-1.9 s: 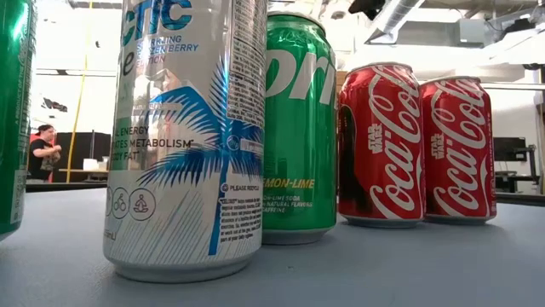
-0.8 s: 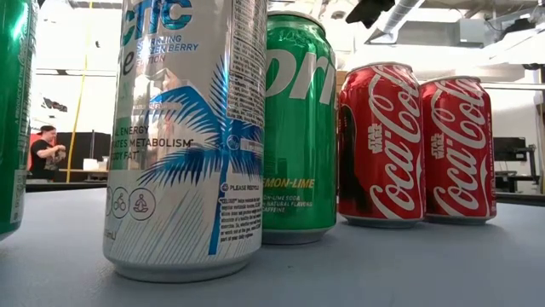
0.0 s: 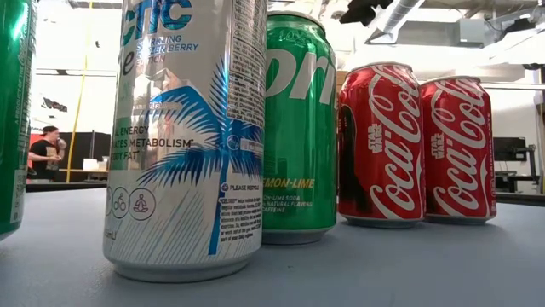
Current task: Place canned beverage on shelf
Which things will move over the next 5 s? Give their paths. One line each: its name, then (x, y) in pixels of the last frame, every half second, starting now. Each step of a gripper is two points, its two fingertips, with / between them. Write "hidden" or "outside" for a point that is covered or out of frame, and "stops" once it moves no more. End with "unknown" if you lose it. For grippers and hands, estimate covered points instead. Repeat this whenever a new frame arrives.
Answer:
robot's left gripper: (265, 2)/(249, 3) outside outside outside outside outside (220, 8)/outside (228, 31)/(251, 21) (229, 39)/(253, 30) (235, 47)/(256, 40) (249, 42)/(264, 35)
robot's right gripper: (349, 6)/(341, 19) outside outside outside/(257, 5) outside/(260, 11) (268, 1)/(261, 13) (270, 6)/(263, 19) (272, 10)/(265, 22) (272, 11)/(266, 23) (275, 15)/(269, 28) (283, 7)/(276, 20)

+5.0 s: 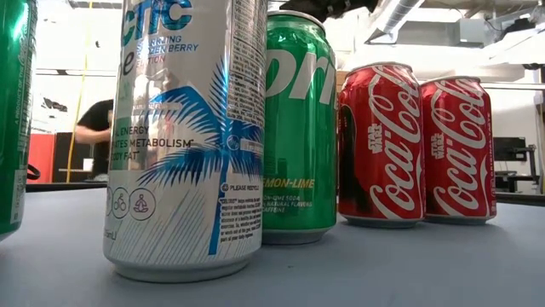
robot's left gripper: (249, 42)/(264, 35) (259, 37)/(268, 25) (240, 34)/(240, 21) (229, 23)/(224, 12) (230, 29)/(223, 17) (228, 37)/(221, 25) (256, 22)/(249, 7) (273, 32)/(268, 15) (245, 48)/(245, 35) (232, 57)/(233, 47) (234, 57)/(234, 47)
robot's right gripper: (283, 7)/(276, 20) outside/(307, 5) outside/(311, 3) outside outside/(308, 3) outside/(308, 5) outside/(307, 2) outside/(316, 4) outside/(316, 4) outside outside

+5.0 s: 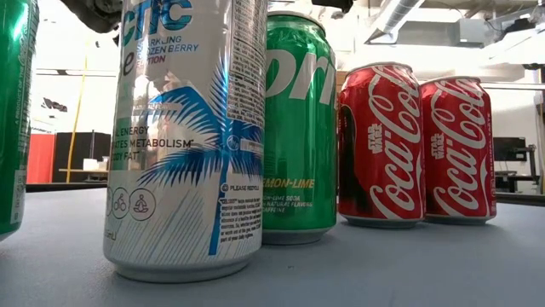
robot's left gripper: (234, 57)/(234, 47) (235, 66)/(235, 53) (233, 68)/(234, 52) (227, 76)/(229, 58) (198, 74)/(208, 63) (192, 80)/(204, 67) (191, 83)/(203, 69) (203, 67)/(212, 49) (197, 60)/(207, 43) stops
robot's right gripper: outside outside/(314, 2) outside/(315, 4) outside/(316, 6) (297, 17)/(300, 20) (269, 15)/(269, 19) (256, 35)/(259, 37) (266, 12)/(268, 15) outside/(241, 1) (230, 22)/(230, 35) (233, 28)/(234, 40)

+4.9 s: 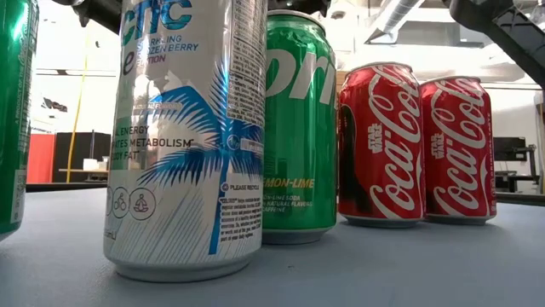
robot's left gripper: (196, 63)/(206, 45) (196, 63)/(206, 45) (196, 63)/(206, 46) (195, 64)/(206, 47) (194, 64)/(206, 47) (194, 63)/(206, 46) (194, 63)/(206, 46) (194, 63)/(206, 46) (194, 63)/(206, 46) (194, 64)/(206, 47) (213, 53)/(223, 34)
robot's right gripper: (232, 28)/(233, 39) (234, 33)/(234, 44) (227, 43)/(228, 52) (246, 1)/(250, 13) outside/(303, 6) (308, 19)/(315, 31) (300, 39)/(308, 49) (301, 40)/(310, 52) (301, 40)/(310, 52) (304, 41)/(313, 53) (317, 27)/(325, 39)

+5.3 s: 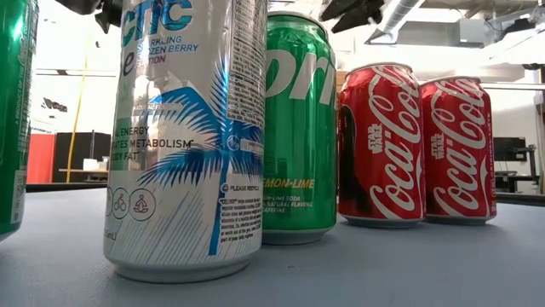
robot's left gripper: (215, 54)/(225, 35) (213, 56)/(224, 38) (213, 57)/(224, 39) (212, 57)/(224, 39) (218, 48)/(227, 28) (223, 45)/(233, 26) (227, 46)/(236, 25) (226, 47)/(236, 27) (227, 47)/(236, 27) (228, 48)/(236, 28) (261, 62)/(264, 43)
robot's right gripper: (324, 20)/(332, 31) (339, 51)/(344, 57) (332, 63)/(333, 64) (324, 66)/(325, 67) (327, 48)/(327, 48) (326, 55)/(326, 56) (324, 67)/(324, 67) (312, 66)/(312, 66) (318, 75)/(318, 75) (325, 69)/(325, 69) (333, 65)/(333, 65)

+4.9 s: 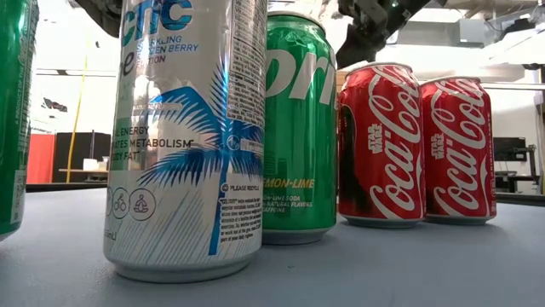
robot's left gripper: (254, 63)/(259, 44) (281, 62)/(285, 49) (281, 71)/(285, 65) (284, 69)/(286, 66) (286, 63)/(288, 59) (252, 20)/(255, 16) (255, 28)/(264, 28) (267, 41)/(272, 41) (255, 54)/(258, 58) (259, 51)/(259, 54) (261, 51)/(261, 52)
robot's right gripper: (330, 66)/(330, 66) (329, 68)/(329, 68) (322, 71)/(322, 71) (318, 75)/(318, 75) (320, 81)/(320, 81) (325, 80)/(325, 80) (326, 82)/(326, 82) (327, 84)/(327, 84) stops

